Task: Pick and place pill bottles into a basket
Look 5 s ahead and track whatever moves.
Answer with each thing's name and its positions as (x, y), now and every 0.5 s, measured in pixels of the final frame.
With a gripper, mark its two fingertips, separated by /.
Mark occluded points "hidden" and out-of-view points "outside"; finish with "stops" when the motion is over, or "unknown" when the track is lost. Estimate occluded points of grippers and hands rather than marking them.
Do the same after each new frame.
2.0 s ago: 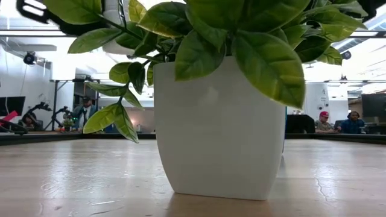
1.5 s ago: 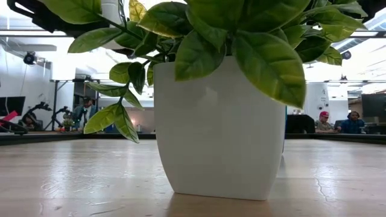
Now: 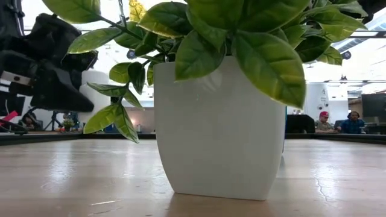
white pill bottle: (95, 96) (100, 115) (101, 128) (100, 129) (102, 129) (103, 129) (103, 129) (104, 129) stops
left gripper: (92, 107)/(110, 107) (96, 124)/(115, 124) (101, 141)/(120, 142) (99, 139)/(122, 141) (99, 138)/(120, 138) (97, 130)/(116, 130) (95, 122)/(112, 122) (96, 124)/(115, 124) (100, 135)/(119, 135) (103, 146)/(123, 146) (106, 143)/(125, 143)

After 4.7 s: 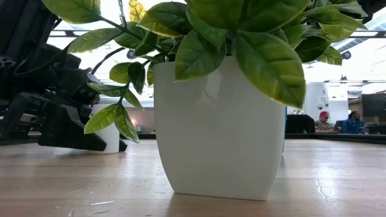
white pill bottle: (104, 129) (105, 124) (107, 119) (112, 83) (122, 55) (127, 40) (124, 41) (128, 34) (139, 27) hidden hidden
left gripper: (105, 146)/(125, 146) (107, 141)/(125, 141) (108, 135)/(125, 135) (111, 97)/(127, 100) (118, 72)/(134, 76) (122, 61)/(139, 65) (119, 62)/(136, 66) (121, 55)/(139, 59) (135, 47)/(151, 52) (142, 49)/(158, 53) (148, 52)/(164, 56)

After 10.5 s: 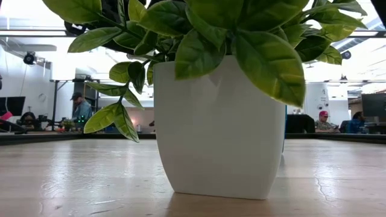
left gripper: (156, 58)/(173, 62) (156, 58)/(173, 62) (156, 58)/(173, 62) (156, 58)/(173, 62) (154, 58)/(176, 61) (155, 54)/(183, 58) (146, 56)/(178, 61) (130, 53)/(154, 59) (114, 40)/(128, 48) (107, 36)/(121, 42) (106, 35)/(119, 41)

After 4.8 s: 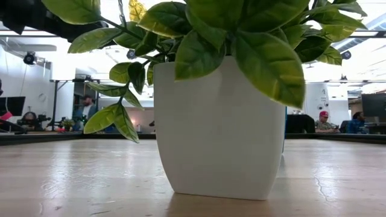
left gripper: (106, 35)/(119, 41) (106, 35)/(119, 41) (104, 33)/(118, 39) (104, 33)/(118, 39) (104, 33)/(118, 39) (104, 33)/(118, 39) (104, 33)/(118, 39) (104, 33)/(118, 39) (104, 33)/(118, 39) (101, 34)/(112, 43) (98, 35)/(104, 48)
right gripper: outside outside outside (247, 84)/(235, 88) (244, 90)/(232, 94) (242, 93)/(230, 96) outside outside outside outside outside

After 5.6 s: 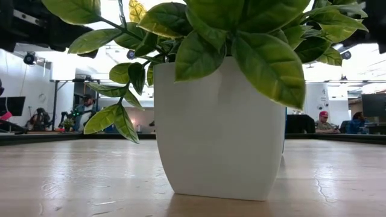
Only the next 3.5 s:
left gripper: (93, 36)/(95, 54) (85, 34)/(86, 54) (78, 41)/(80, 64) (76, 44)/(80, 68) (84, 39)/(81, 64) stops
right gripper: (309, 31)/(299, 51) (314, 36)/(306, 57) (317, 42)/(310, 65) (318, 47)/(311, 70) stops

